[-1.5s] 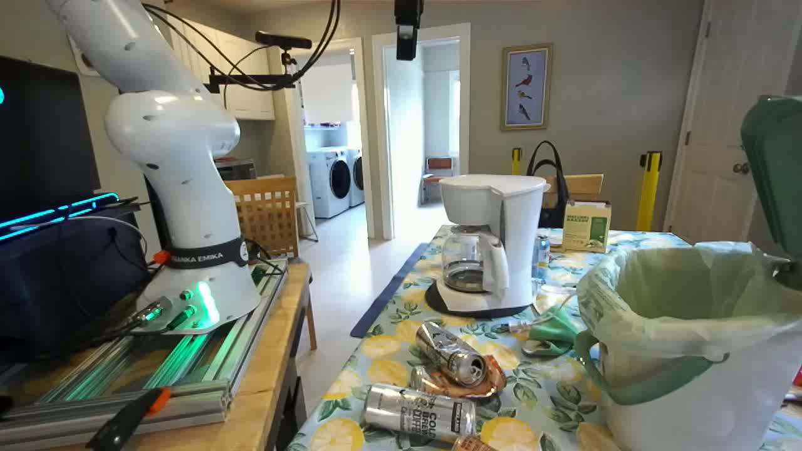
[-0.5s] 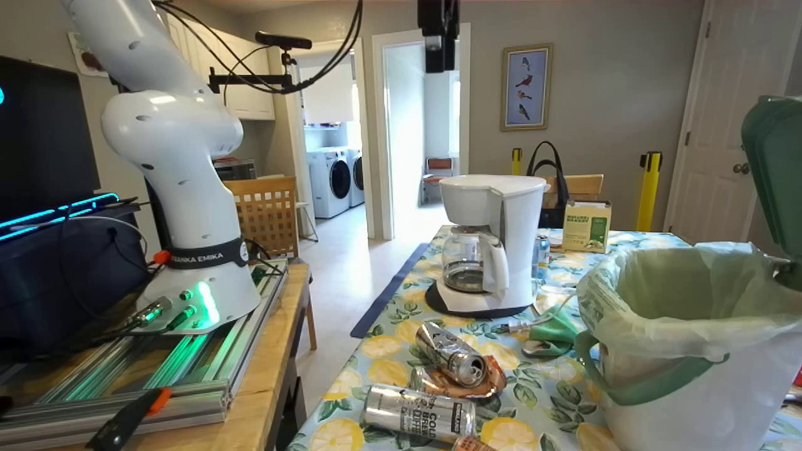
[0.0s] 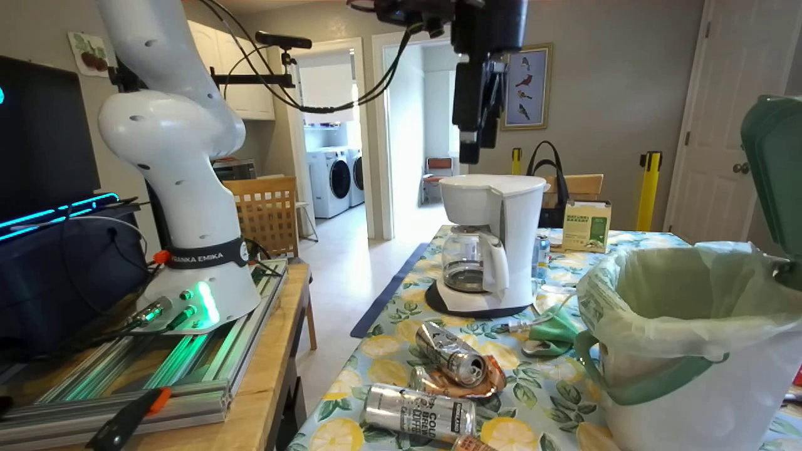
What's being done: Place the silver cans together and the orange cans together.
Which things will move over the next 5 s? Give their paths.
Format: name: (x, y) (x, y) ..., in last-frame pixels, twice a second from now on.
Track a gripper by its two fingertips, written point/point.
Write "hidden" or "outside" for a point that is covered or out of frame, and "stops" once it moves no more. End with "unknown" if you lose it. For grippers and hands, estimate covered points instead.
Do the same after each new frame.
gripper: (469, 164)/(487, 151) (462, 199)/(482, 182) (458, 206)/(479, 189) (438, 257)/(459, 238) (434, 296)/(446, 272) (453, 332)/(459, 303) (454, 336)/(458, 305) (454, 339)/(457, 308) (461, 352)/(462, 319) (467, 362)/(462, 327) (472, 360)/(464, 325)

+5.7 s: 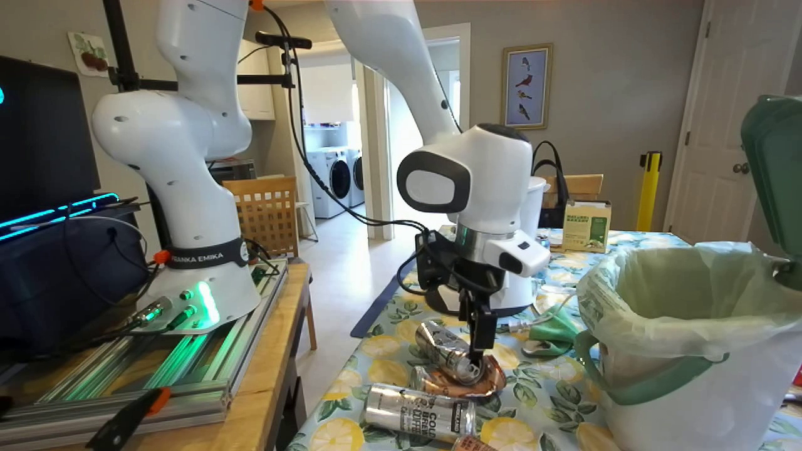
crushed orange can: (460, 377) (460, 377) (460, 377) (460, 377) (460, 377) (460, 377) (460, 377) (464, 378) (472, 376) (478, 375) (480, 375)
gripper: (473, 357)/(463, 322) (486, 346)/(473, 313) (477, 347)/(473, 314) (460, 330)/(475, 306) (432, 328)/(456, 314) (432, 342)/(459, 326) (435, 348)/(460, 331) (438, 355)/(457, 341) (447, 352)/(460, 341) (450, 345)/(460, 333) (452, 342)/(455, 330)

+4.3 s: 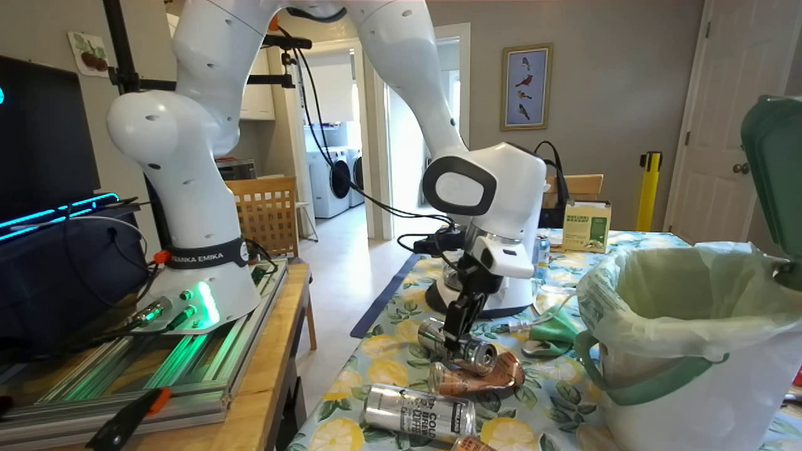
gripper: (449, 348)/(461, 336) (452, 343)/(458, 331) (451, 340)/(451, 327) (453, 337)/(449, 325) (452, 336)/(444, 320) (463, 326)/(456, 306) (463, 338)/(465, 315) (466, 361)/(472, 334) (433, 383)/(449, 354) (415, 404)/(435, 373) (406, 428)/(428, 394)

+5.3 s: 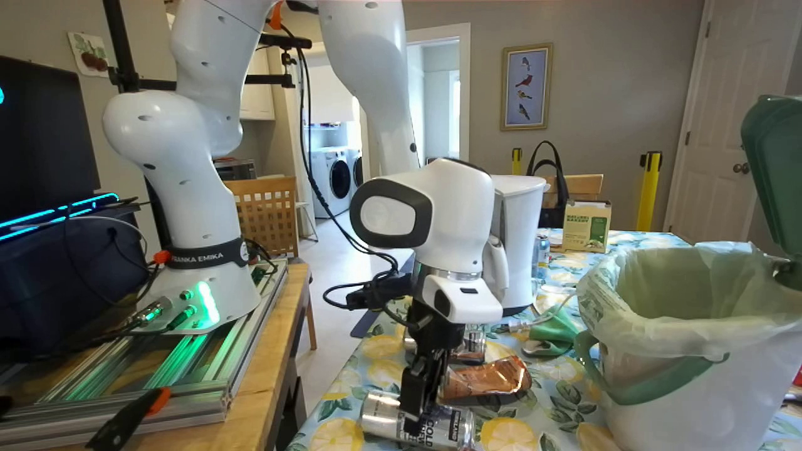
silver cold brew can: (417, 422) (438, 401) (452, 376) (455, 345) (458, 314) (456, 303) (453, 308) (450, 319) (449, 326) stops
gripper: (412, 430)/(426, 407) (433, 410)/(437, 402) (459, 373)/(461, 367) (467, 335)/(467, 331) (462, 307)/(462, 304) (455, 297)/(455, 294) (453, 309)/(453, 305) (450, 319)/(450, 315) (453, 324)/(453, 310) (471, 324)/(473, 303) (481, 355)/(488, 329)

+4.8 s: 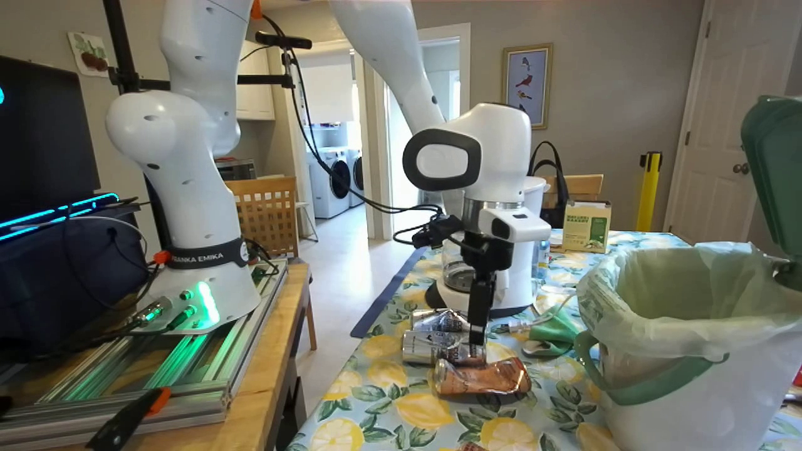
gripper: (476, 342)/(482, 318) (486, 372)/(493, 343) (489, 385)/(492, 354) (490, 394)/(492, 370) (497, 395)/(498, 386) (491, 412)/(491, 412) (496, 407)/(498, 393) (508, 373)/(509, 346) (501, 377)/(502, 347) (503, 383)/(502, 354) (496, 397)/(491, 369)

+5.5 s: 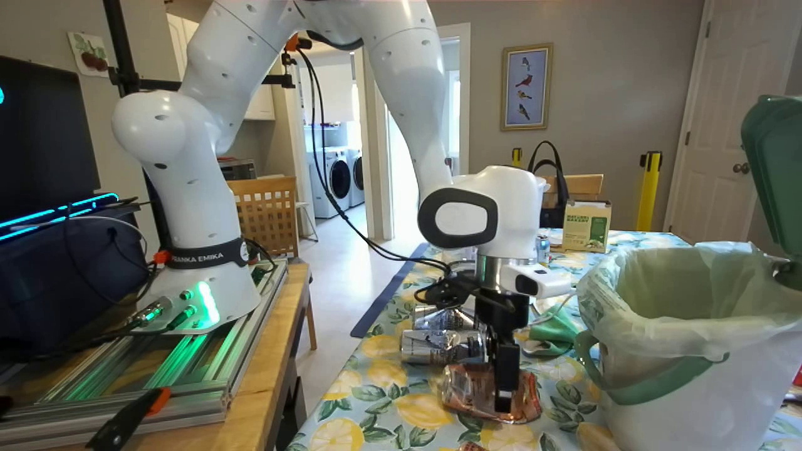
crushed orange can: (491, 392) (493, 411) (494, 429) stops
gripper: (501, 408)/(493, 380) (501, 417)/(496, 398) (501, 430)/(497, 411) (502, 435)/(499, 413) (514, 423)/(511, 392) (503, 404)/(507, 373) (485, 341)/(491, 312) (469, 315)/(476, 287) (463, 320)/(474, 291) (450, 324)/(466, 295) (444, 314)/(462, 287)

